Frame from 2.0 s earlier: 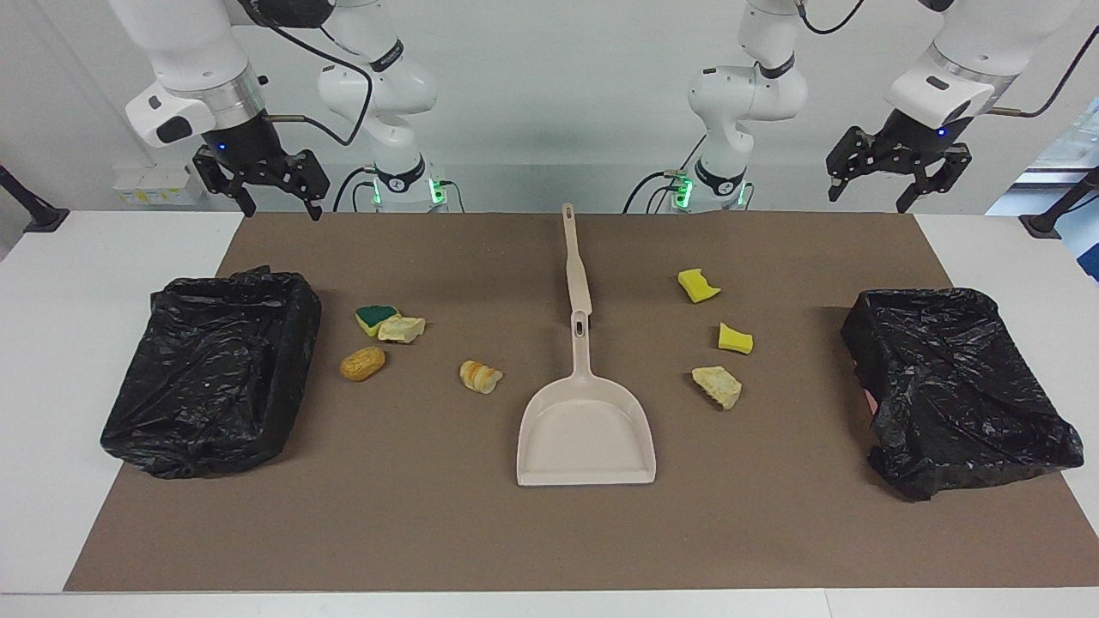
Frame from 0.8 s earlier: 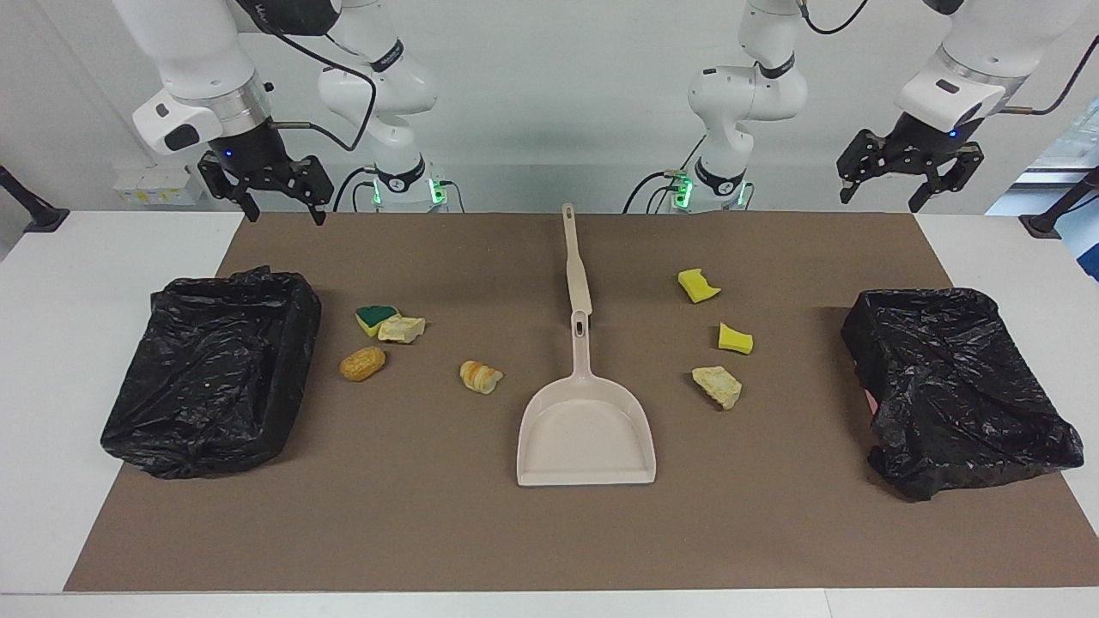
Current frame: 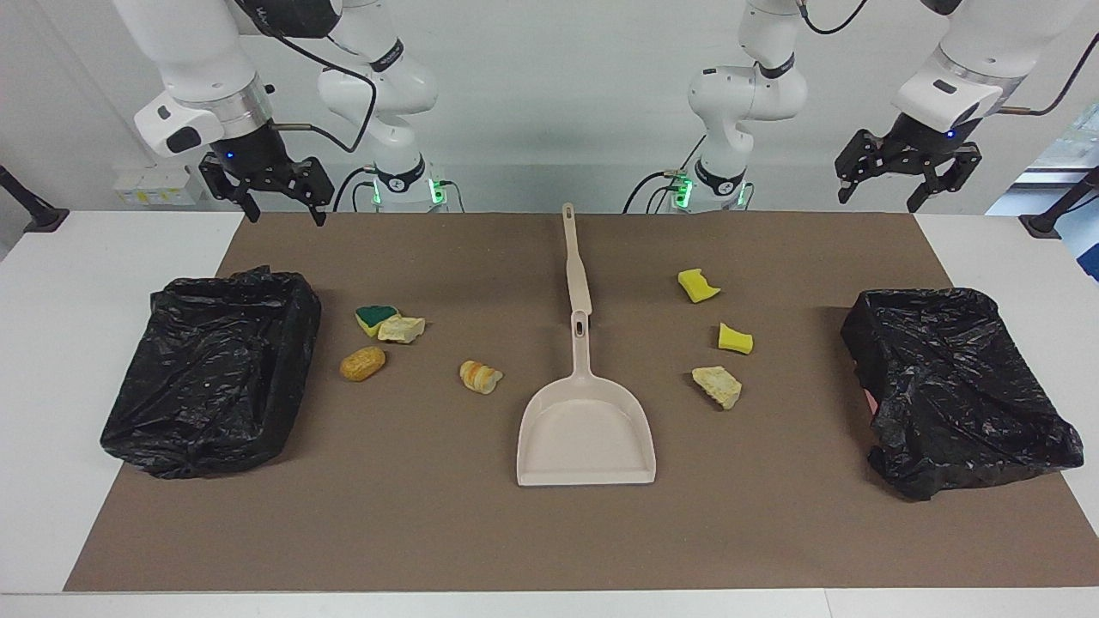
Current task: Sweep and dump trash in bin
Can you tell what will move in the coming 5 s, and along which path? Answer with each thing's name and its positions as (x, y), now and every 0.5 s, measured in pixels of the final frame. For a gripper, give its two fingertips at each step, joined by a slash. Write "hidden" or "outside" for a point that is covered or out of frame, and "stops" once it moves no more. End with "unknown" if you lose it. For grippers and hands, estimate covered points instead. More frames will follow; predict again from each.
beige hand brush: (575, 266) (575, 266) (575, 266) (575, 266) (575, 266) (575, 266) (575, 266) (575, 266) (575, 266) (579, 262) (616, 268)
robot's left gripper: (844, 199)/(908, 207) (827, 198)/(891, 208) (765, 201)/(826, 209) (664, 211)/(717, 217) (590, 219)/(637, 222) (553, 232)/(595, 235) (553, 237)/(594, 240) (554, 236)/(587, 237) (557, 235)/(583, 236) (567, 235)/(578, 235) (601, 228)/(612, 227)
robot's right gripper: (258, 219)/(319, 222) (258, 219)/(320, 222) (260, 219)/(321, 222) (268, 219)/(330, 222) (270, 222)/(331, 225) (312, 260)/(371, 258) (376, 283)/(433, 279) (450, 302)/(505, 298) (507, 325)/(558, 324) (528, 335)/(576, 335) (551, 333)/(595, 331)

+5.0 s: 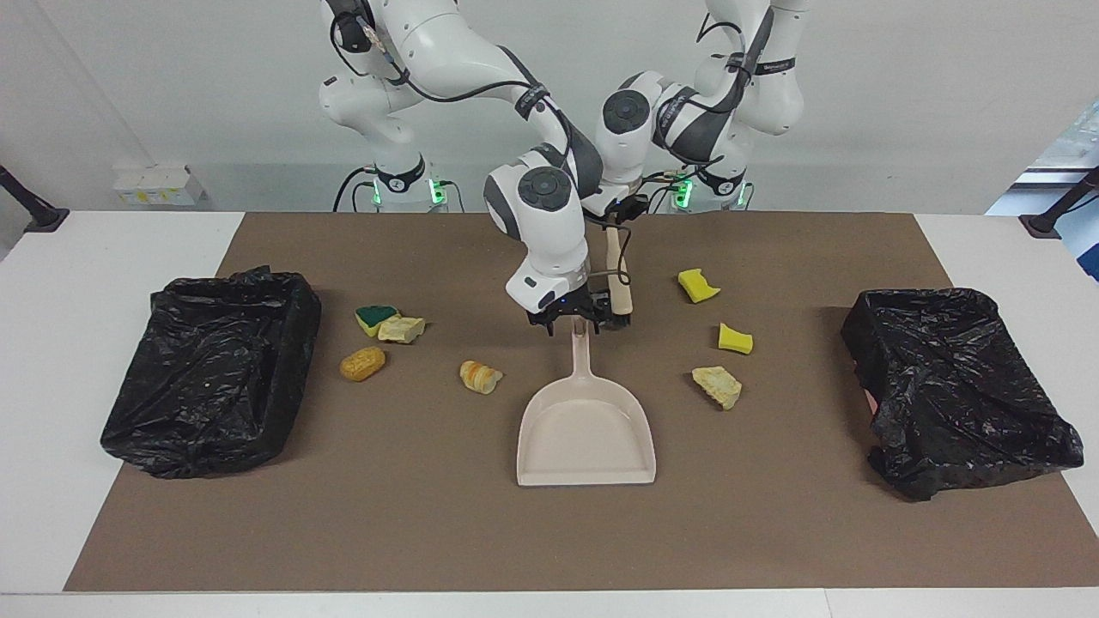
beige dustpan: (586, 424) (586, 424) (586, 426) (601, 409) (593, 388) (561, 352) (549, 331) (544, 328) (534, 321) (534, 321) (543, 320)
beige hand brush: (616, 268) (693, 275) (722, 261) (728, 244) (709, 247) (705, 263) (716, 291) (734, 301) (716, 304) (695, 300) (608, 292)
yellow sponge piece: (697, 285) (697, 285) (697, 285) (697, 285) (697, 285) (698, 291) (703, 320) (710, 323) (690, 323) (671, 321) (580, 308)
yellow sponge piece: (735, 338) (735, 338) (735, 338) (735, 338) (735, 338) (735, 339) (739, 346) (739, 356) (707, 361) (688, 368) (670, 374)
robot's left gripper: (601, 228)/(612, 227) (668, 231)/(680, 229) (696, 214)/(707, 209) (690, 205)/(700, 198) (664, 219)/(671, 211) (659, 239)/(665, 231) (673, 264)/(681, 257) (702, 266)/(712, 261) (693, 262)/(705, 262) (639, 258)/(650, 260) (588, 247)/(600, 248)
robot's right gripper: (551, 333)/(595, 331) (559, 336)/(594, 334) (567, 341)/(583, 339) (567, 328)/(583, 324) (532, 312)/(546, 304) (483, 301)/(493, 290) (471, 306)/(476, 292) (466, 316)/(468, 302) (452, 319)/(452, 306) (453, 320)/(453, 306) (465, 317)/(466, 304)

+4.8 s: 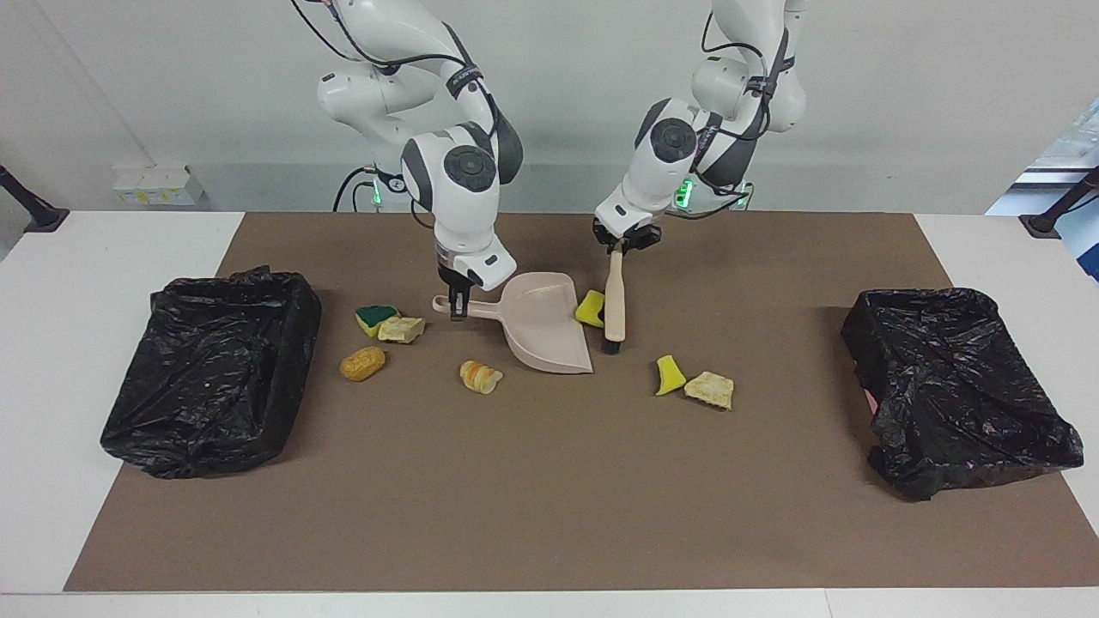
beige dustpan: (541, 321) (547, 320) (548, 319) (548, 319) (548, 319) (548, 319) (557, 323) stops
beige hand brush: (615, 292) (598, 292) (674, 336) (749, 390) (759, 398) (706, 368) (642, 330) (619, 313) (638, 299) (662, 282) (633, 279)
yellow sponge piece: (591, 309) (565, 308) (561, 307) (561, 307) (561, 307) (561, 307) (565, 305) stops
yellow sponge piece: (670, 374) (670, 374) (670, 374) (670, 374) (670, 374) (634, 360) (599, 330) (586, 319) stops
pale yellow wedge-shaped chunk: (709, 390) (709, 390) (709, 390) (709, 390) (709, 390) (672, 364) (625, 319) (610, 301) stops
robot's left gripper: (607, 251)/(618, 253) (579, 252)/(591, 252) (656, 289)/(668, 288) (750, 343)/(765, 345) (773, 347)/(787, 352) (735, 324)/(747, 331) (654, 283)/(665, 287) (613, 265)/(625, 267) (610, 248)/(622, 248) (641, 234)/(652, 231) (605, 238)/(616, 236)
robot's right gripper: (458, 320)/(458, 306) (466, 317)/(467, 304) (466, 317)/(467, 304) (466, 317)/(467, 304) (466, 317)/(466, 304) (465, 317)/(466, 304) (477, 322)/(478, 309) (482, 322)/(483, 309) (477, 323)/(479, 310) (478, 318)/(478, 305) (485, 315)/(486, 303)

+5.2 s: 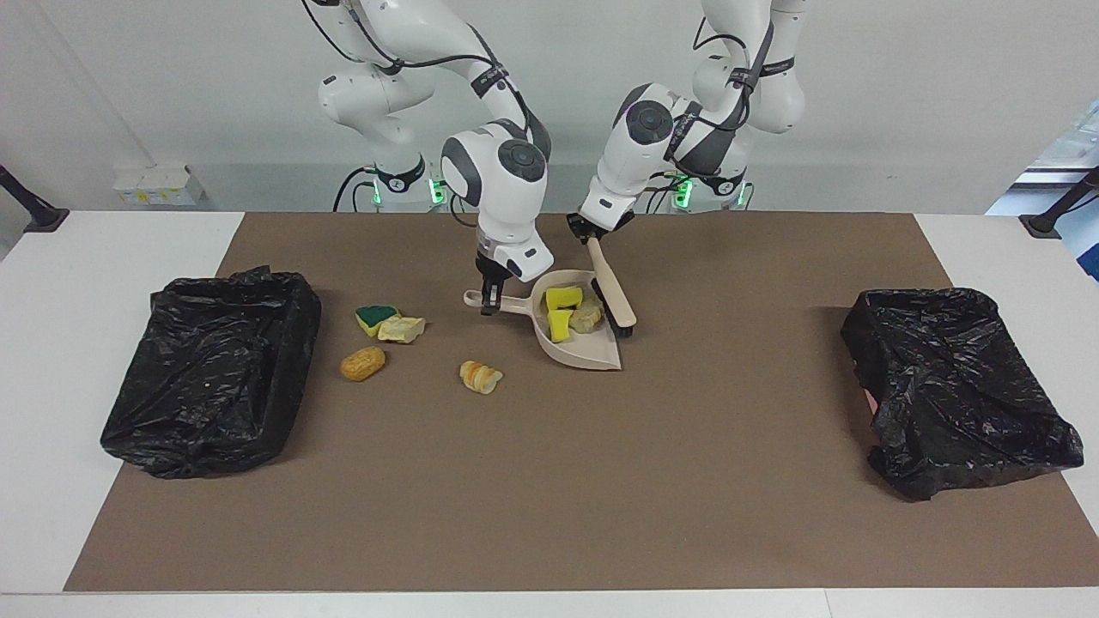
beige dustpan: (567, 319) (558, 323) (550, 326) (432, 322) (300, 318) (172, 320) (128, 328) (118, 322) (110, 309) (137, 310) (200, 319)
beige hand brush: (610, 283) (616, 265) (621, 246) (608, 236) (594, 230) (589, 230) (588, 231) (594, 242) stops
yellow sponge piece: (563, 299) (553, 302) (543, 305) (431, 300) (304, 296) (185, 294) (162, 302) (175, 303) (193, 311) (213, 324) hidden
yellow sponge piece: (560, 324) (546, 328) (533, 331) (414, 329) (278, 327) (151, 322) (137, 330) (155, 330) (172, 324) (202, 335) hidden
pale yellow wedge-shaped chunk: (586, 318) (575, 323) (565, 328) (449, 324) (320, 320) (199, 323) (200, 343) (201, 367) (197, 375) stops
robot's left gripper: (584, 241)/(594, 239) (582, 229)/(593, 227) (599, 201)/(611, 199) (586, 192)/(596, 190) (575, 195)/(586, 194) (575, 197)/(585, 196) (575, 198)/(585, 197) (582, 208)/(602, 208) (616, 222)/(661, 225) (701, 220)/(756, 225) (775, 194)/(837, 200)
robot's right gripper: (487, 314)/(487, 302) (486, 314)/(487, 302) (462, 318)/(465, 305) (357, 324)/(360, 308) (203, 317)/(210, 301) (29, 285)/(42, 269) outside outside outside outside (75, 277)/(90, 262)

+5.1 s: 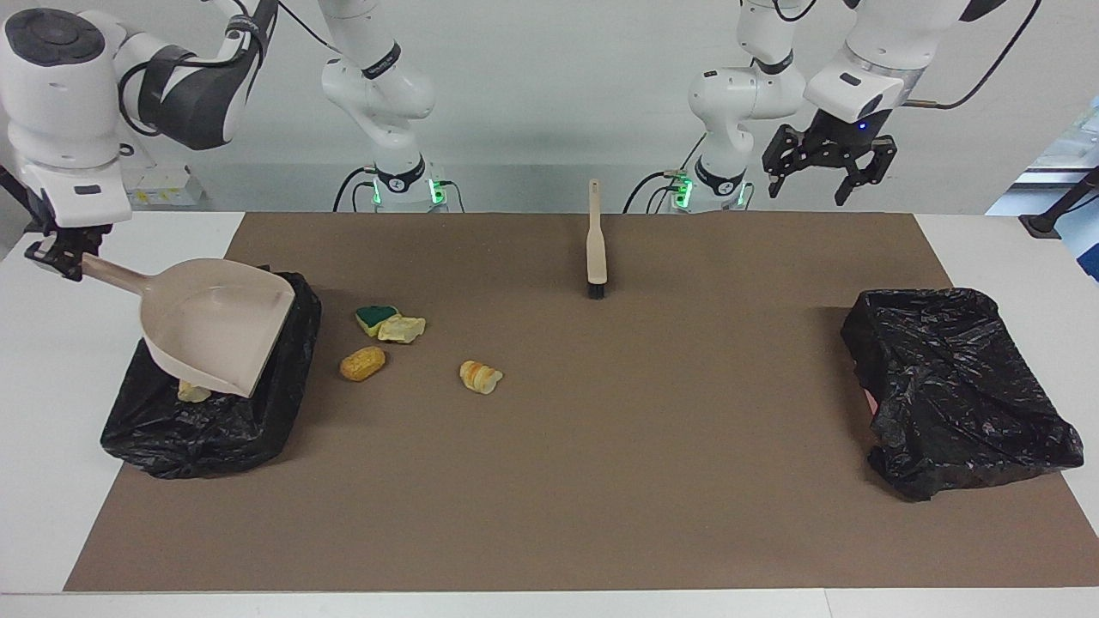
beige dustpan: (211, 321) (277, 328) (398, 368) (465, 386) (544, 405) (572, 409) stops
robot's left gripper: (780, 192)/(842, 199) (792, 202)/(854, 208) (803, 200)/(866, 207) (811, 198)/(874, 204) (817, 198)/(880, 203) (815, 199)/(879, 205) (809, 199)/(873, 206) (738, 236)/(802, 249) (628, 286)/(683, 302) (560, 313)/(606, 329) (547, 331)/(591, 343)
robot's right gripper: (92, 275)/(107, 260) (238, 267)/(256, 256) (355, 274)/(374, 269) (470, 306)/(487, 303) (550, 321)/(566, 320) (557, 326)/(595, 326) (578, 279)/(623, 281) (573, 229)/(615, 231) (571, 216)/(610, 219) (574, 217)/(605, 219) (585, 219)/(596, 220)

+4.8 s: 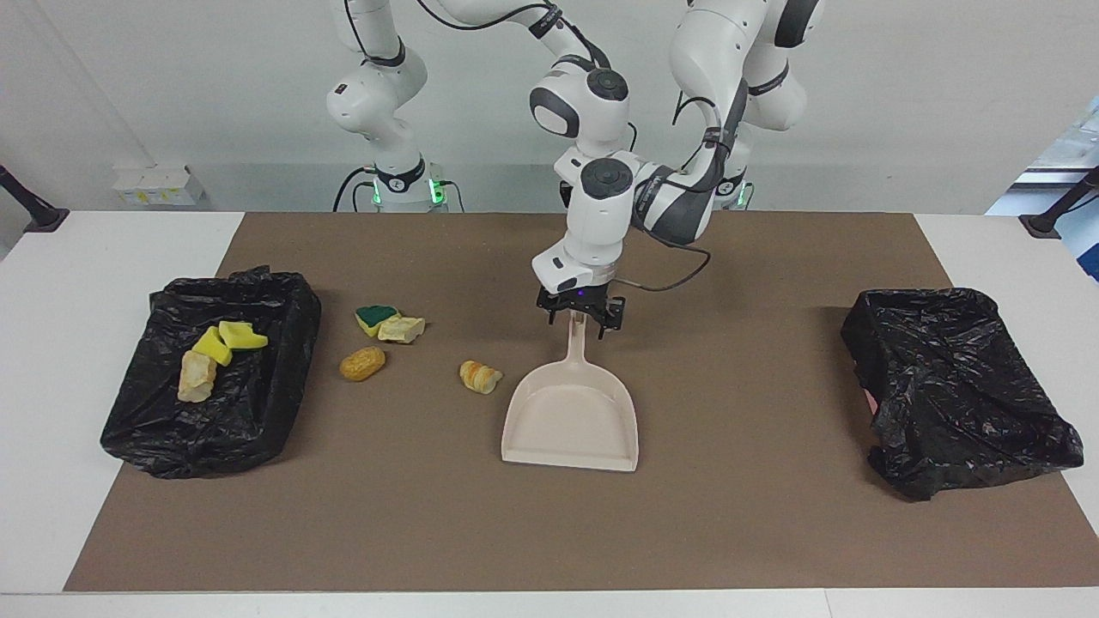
beige dustpan: (572, 409) (572, 409) (563, 414) (568, 406) (588, 382) (583, 375) (574, 368) (563, 362) (559, 353) stops
beige hand brush: hidden hidden (551, 237) (513, 239) (411, 268) (368, 277) (342, 288) (346, 307) (402, 322) (481, 324) (530, 311)
green and yellow sponge piece: (374, 319) (374, 319) (374, 319) (374, 319) (374, 319) (374, 319) (375, 319) (377, 317) (425, 319) (486, 321) (509, 318)
pale yellow crumpled scrap: (402, 330) (402, 330) (402, 330) (402, 330) (402, 330) (402, 330) (402, 330) (402, 330) (442, 339) (513, 344) (554, 342)
brown potato-like piece: (362, 364) (362, 364) (362, 364) (362, 364) (362, 364) (362, 364) (362, 364) (365, 365) (412, 380) (446, 392) (450, 393)
small croissant: (481, 376) (481, 376) (481, 376) (481, 376) (481, 376) (481, 376) (481, 376) (481, 376) (481, 376) (512, 386) (538, 394)
robot's left gripper: (550, 324)/(595, 337) (553, 335)/(592, 345) (572, 345)/(588, 349) (599, 326)/(615, 332) (636, 325)/(648, 335) (638, 326)/(646, 338) (622, 324)/(629, 337) (618, 318)/(624, 331) stops
robot's right gripper: (580, 218)/(601, 219) (585, 220)/(596, 221) (551, 208)/(562, 210) (504, 203)/(516, 205) (413, 224)/(426, 225) (346, 236)/(359, 237) (348, 262)/(360, 263) (361, 283)/(373, 283) (413, 292)/(425, 293) (471, 294)/(483, 293) (524, 274)/(536, 273)

